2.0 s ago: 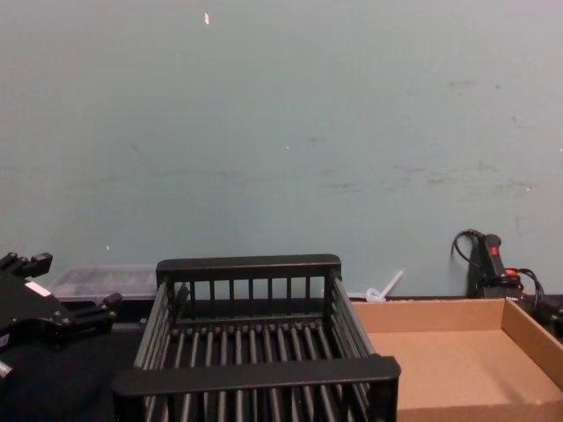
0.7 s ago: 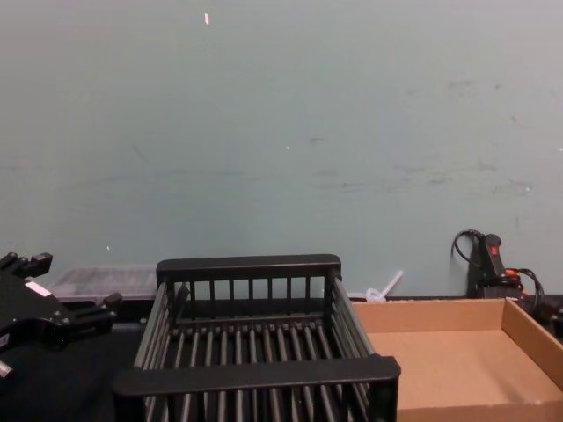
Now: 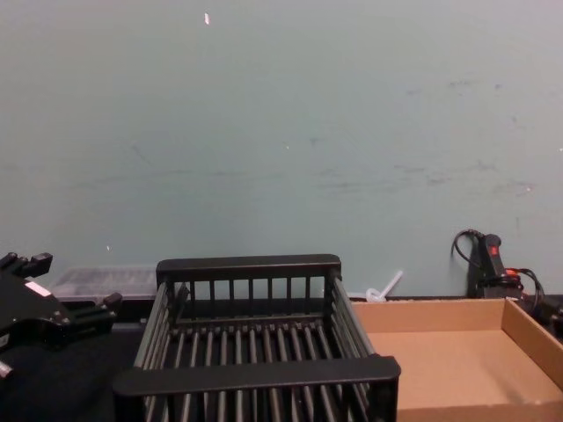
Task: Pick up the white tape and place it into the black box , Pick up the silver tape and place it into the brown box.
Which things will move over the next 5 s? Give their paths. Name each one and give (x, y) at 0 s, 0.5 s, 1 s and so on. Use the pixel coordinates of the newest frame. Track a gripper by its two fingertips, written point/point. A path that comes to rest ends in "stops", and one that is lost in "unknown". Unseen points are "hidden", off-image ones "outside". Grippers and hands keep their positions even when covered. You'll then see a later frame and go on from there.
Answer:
right gripper: (555, 324)/(561, 292) (552, 323)/(561, 292) (550, 337)/(561, 301) (533, 372)/(561, 329) (534, 416)/(561, 365) outside outside outside outside outside outside

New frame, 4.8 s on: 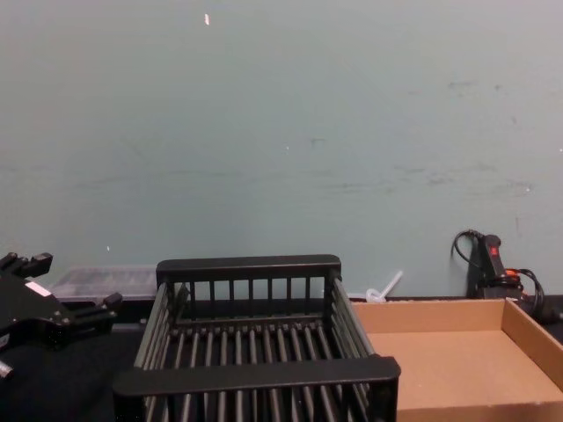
silver tape roll: hidden hidden hidden (511, 364) (487, 323) (462, 282) (451, 294) (452, 340) (454, 351) stops
right gripper: outside outside outside (521, 341)/(533, 328) (497, 303)/(509, 291) (472, 265)/(484, 253) (459, 277)/(471, 266) (453, 282)/(472, 268) (447, 283)/(477, 265) (440, 285)/(483, 262) (433, 288)/(489, 259)

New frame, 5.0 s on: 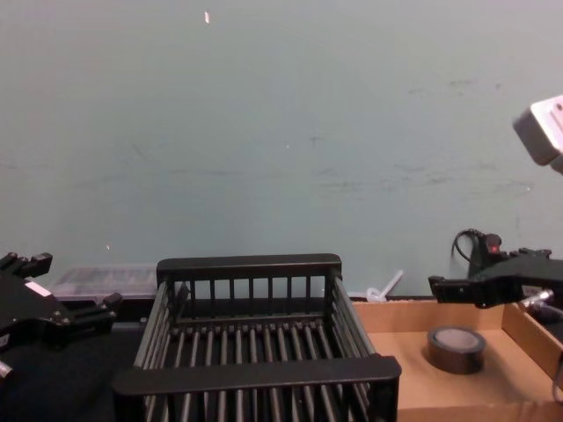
right gripper: (433, 288)/(489, 259) (438, 287)/(497, 257) (456, 316)/(511, 276) (457, 400)/(505, 340) (387, 412)/(430, 383) (320, 420)/(360, 418) outside outside outside outside outside

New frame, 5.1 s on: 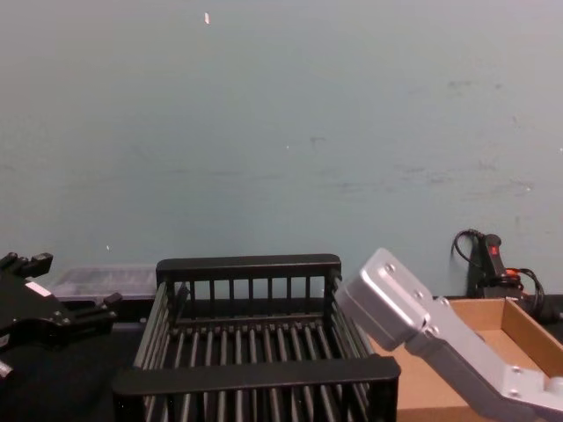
white tape roll: hidden hidden hidden hidden hidden (255, 420) (270, 379) (293, 308) (300, 275) (294, 278) (293, 300)
right gripper: outside outside outside outside outside (272, 416)/(280, 406) (288, 360)/(296, 351) (312, 275)/(321, 266) (321, 249)/(330, 241) (315, 254)/(324, 246) (311, 257)/(324, 247)

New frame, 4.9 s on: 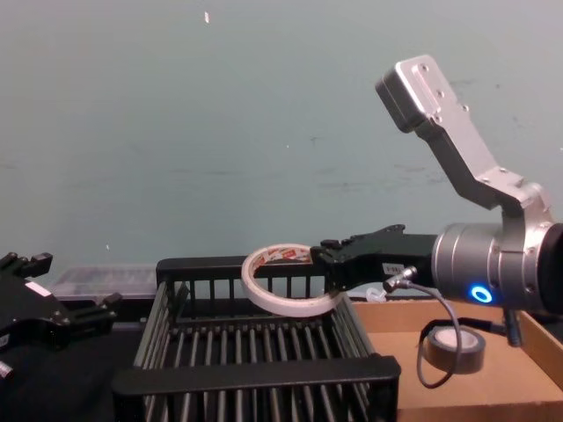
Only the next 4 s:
white tape roll: (292, 280) (296, 376) stops
right gripper: (313, 256)/(322, 248) (300, 263)/(331, 244) (295, 266)/(338, 240) (290, 270)/(345, 237) (339, 271)/(395, 239) (402, 272)/(455, 243) (432, 280)/(486, 251) (441, 292)/(497, 263) (450, 304)/(508, 275)

